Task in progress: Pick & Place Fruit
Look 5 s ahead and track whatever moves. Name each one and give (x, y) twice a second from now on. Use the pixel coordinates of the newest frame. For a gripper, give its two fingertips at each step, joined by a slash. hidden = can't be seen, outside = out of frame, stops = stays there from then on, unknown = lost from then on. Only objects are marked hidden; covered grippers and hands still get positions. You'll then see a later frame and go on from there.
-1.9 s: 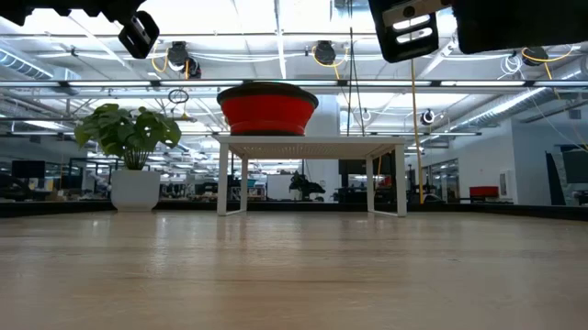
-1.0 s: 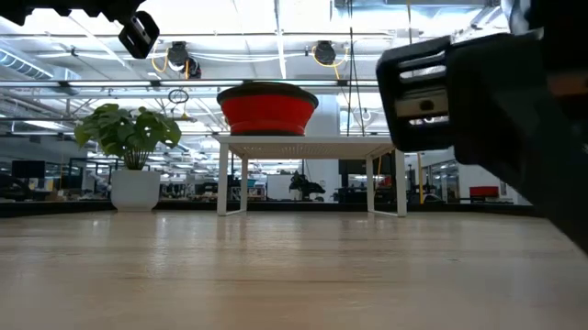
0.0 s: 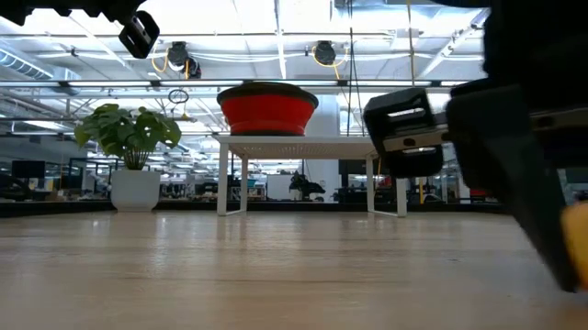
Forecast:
orange fruit piece: (586, 246) (407, 34) hidden hidden hidden hidden hidden (291, 17) (295, 23) stops
robot's left gripper: outside outside outside outside outside outside outside (273, 22)/outside (286, 40)/(297, 11) (303, 42)/(313, 12) (305, 35)/(312, 14)
robot's right gripper: outside/(584, 286) (428, 46)/(390, 63) outside outside outside outside outside (284, 25)/(285, 20) (290, 31)/(289, 24) stops

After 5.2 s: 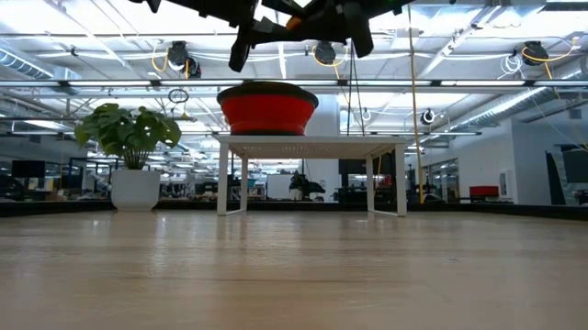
orange fruit piece: (296, 26) (295, 29) (289, 29) (276, 37) (261, 51) hidden hidden hidden hidden hidden hidden
robot's left gripper: (306, 32)/(311, 17) (306, 33)/(311, 18) (301, 41)/(306, 27) (288, 34)/(292, 24) (267, 54)/(272, 49) (264, 80)/(269, 75) (265, 96)/(270, 92) (262, 98)/(270, 92) (253, 73)/(264, 61) (241, 42)/(245, 34) (230, 7)/(230, 6)
robot's right gripper: (291, 34)/(291, 26) (293, 41)/(293, 32) (314, 74)/(315, 61) (348, 119)/(346, 116) (351, 119)/(351, 120) (339, 85)/(339, 85) (339, 86)/(339, 86) (339, 86)/(339, 86) (375, 85)/(375, 85) (464, 73)/(464, 73) outside

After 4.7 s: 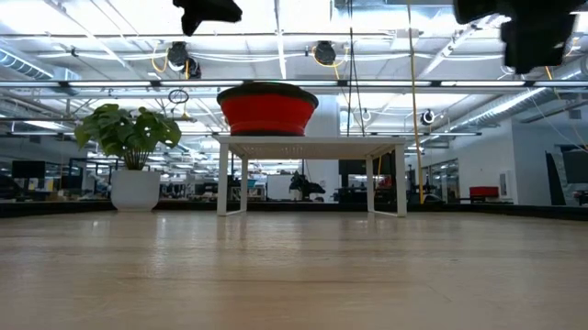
robot's left gripper: (240, 23)/(241, 18) outside outside outside outside stops
robot's right gripper: (515, 74)/(515, 74) outside outside outside outside outside outside outside outside outside outside

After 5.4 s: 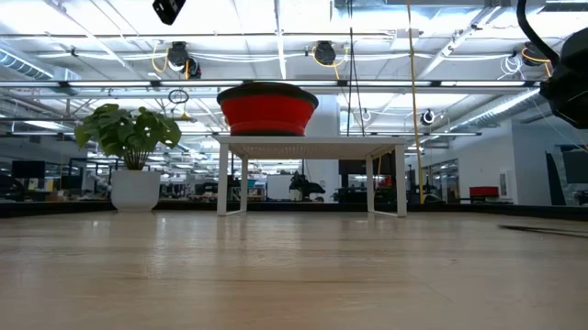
utensil with wooden handle: (570, 232) (570, 232) (570, 232) (570, 232) (569, 232) (567, 232) hidden hidden (485, 95) hidden hidden
robot's left gripper: outside outside outside outside outside outside outside outside outside (165, 27)/(164, 26) (165, 39)/(164, 38)
robot's right gripper: outside outside outside outside outside outside outside (576, 160)/(586, 168) (455, 41)/(458, 54) outside outside

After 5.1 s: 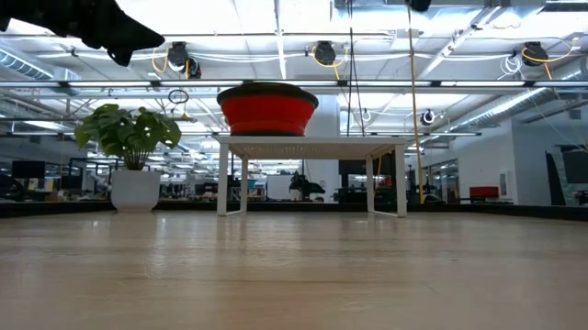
utensil with wooden handle: hidden hidden hidden (356, 83) (358, 111) (359, 127) (361, 131) (363, 132) (365, 133) (363, 133) (360, 134)
robot's right gripper: outside outside/(358, 8) (348, 33)/(353, 39) (353, 86)/(360, 90) (359, 105)/(365, 108) (355, 130)/(362, 133) (359, 133)/(365, 135) (358, 133)/(366, 136) (362, 138)/(370, 140) (357, 140)/(365, 144) (349, 139)/(361, 144)

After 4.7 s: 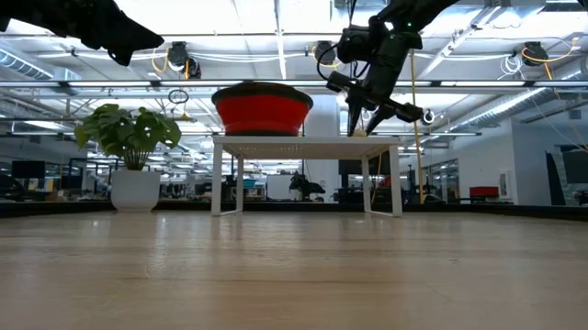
robot's left gripper: (163, 42)/(163, 41) (163, 42)/(163, 41) (163, 42)/(162, 40) (162, 40)/(161, 39) (162, 41)/(161, 39) (162, 42)/(161, 40) (162, 41)/(161, 40) (165, 44)/(164, 43) (165, 25)/(164, 24) (150, 43)/(148, 41) (126, 35)/(124, 33)
robot's right gripper: (353, 140)/(362, 143) (350, 138)/(361, 143) (353, 116)/(362, 121) (364, 81)/(365, 81) (381, 60)/(381, 60) (444, 55)/(444, 55) (469, 54)/(469, 54) (460, 102)/(460, 102) (454, 124)/(454, 124) stops

